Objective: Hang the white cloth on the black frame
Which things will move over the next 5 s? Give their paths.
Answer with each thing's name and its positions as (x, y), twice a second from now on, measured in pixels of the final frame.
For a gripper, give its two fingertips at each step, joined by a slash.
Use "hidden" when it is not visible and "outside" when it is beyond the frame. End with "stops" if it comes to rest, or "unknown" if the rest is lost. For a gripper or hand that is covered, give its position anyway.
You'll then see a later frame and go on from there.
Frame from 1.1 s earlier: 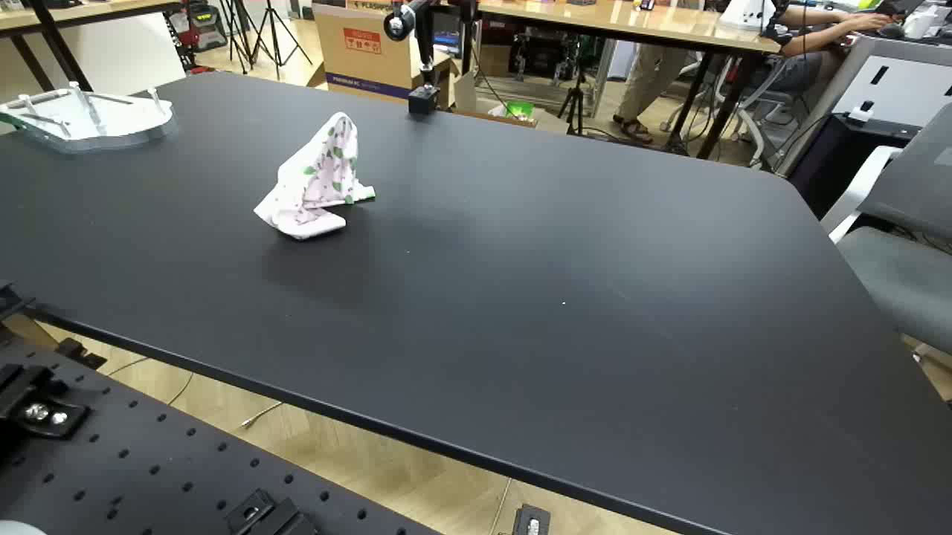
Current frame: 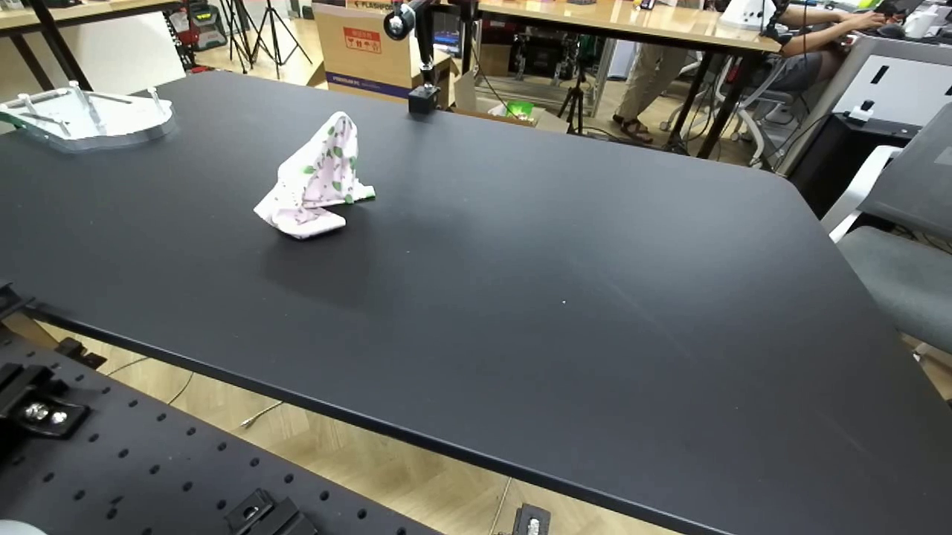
white floral cloth: (317, 181) (317, 181) (317, 181) (317, 181) (317, 181) (318, 184) (316, 179) (344, 73) (376, 29) (389, 21) (394, 22)
black robot gripper: outside outside outside (238, 155)/(299, 163) (273, 185)/(320, 192) (297, 195)/(313, 200) (297, 186)/(309, 189) outside outside outside outside

